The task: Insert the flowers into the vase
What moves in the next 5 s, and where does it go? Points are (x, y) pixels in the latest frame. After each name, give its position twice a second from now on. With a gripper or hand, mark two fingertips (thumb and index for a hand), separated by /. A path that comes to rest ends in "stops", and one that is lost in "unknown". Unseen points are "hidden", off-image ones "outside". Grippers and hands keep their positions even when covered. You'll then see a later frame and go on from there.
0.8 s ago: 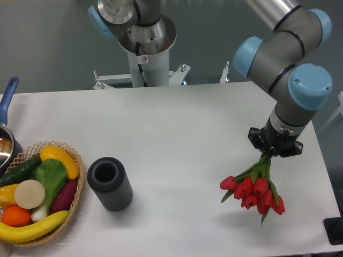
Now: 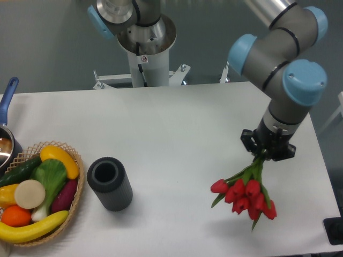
red tulip bouquet: (245, 192) (195, 190) (144, 188) (98, 175) (66, 155) (51, 150) (49, 152) (56, 156) (66, 167) (73, 171) (78, 169)
gripper: (259, 159)/(259, 159) (219, 185)/(219, 185) (169, 190)/(169, 190) (122, 176)/(121, 175) (88, 163)/(87, 161) (71, 161)/(71, 160) (74, 165)/(72, 163) (81, 166)/(78, 162) (88, 177)/(80, 163) (92, 176)/(83, 161) (107, 180)/(88, 150)

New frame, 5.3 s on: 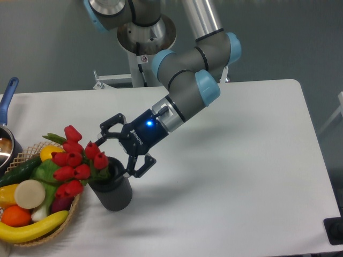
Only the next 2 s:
red tulip bouquet: (79, 165) (79, 165) (79, 166) (82, 183) (87, 205)
dark grey ribbed vase: (110, 184) (110, 184) (110, 184) (113, 197) (117, 213)
human hand: outside (93, 255)/(113, 243) (97, 210)/(132, 195) (101, 215)/(135, 199) (105, 231)/(139, 213)
gripper: (113, 179)/(94, 149) (140, 173)/(116, 145) (189, 169)/(161, 145) (241, 165)/(207, 147) (276, 159)/(242, 151)

